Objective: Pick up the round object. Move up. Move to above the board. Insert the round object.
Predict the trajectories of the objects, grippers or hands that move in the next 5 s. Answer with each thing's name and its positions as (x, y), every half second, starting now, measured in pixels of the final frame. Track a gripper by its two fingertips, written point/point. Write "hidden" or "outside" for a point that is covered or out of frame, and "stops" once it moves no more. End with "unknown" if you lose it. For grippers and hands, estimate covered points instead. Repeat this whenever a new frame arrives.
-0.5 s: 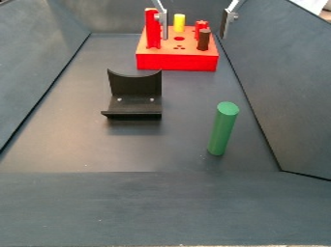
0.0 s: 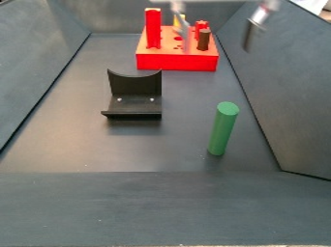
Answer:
green cylinder: (223, 128) (223, 128) (223, 128) (223, 128) (223, 128) (222, 127) (217, 124) (217, 120) (222, 105) (227, 86) (235, 58)
gripper: (189, 51)/(242, 50) (204, 80)/(257, 77) (210, 104)/(261, 100) (208, 117)/(257, 112) (201, 126)/(249, 122) (212, 129)/(233, 127) (206, 125)/(227, 123) (207, 124)/(228, 122) (210, 106)/(233, 105) (214, 88)/(239, 87) (219, 62)/(247, 60)

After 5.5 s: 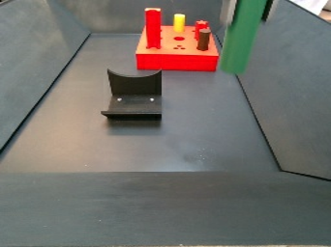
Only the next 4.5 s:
green cylinder: (244, 22) (226, 8) (216, 0) hidden hidden hidden hidden (179, 2) (181, 14) (182, 21)
gripper: (227, 19)/(261, 18) outside outside outside outside outside outside outside (170, 12)/(182, 12) (175, 19)/(187, 20)

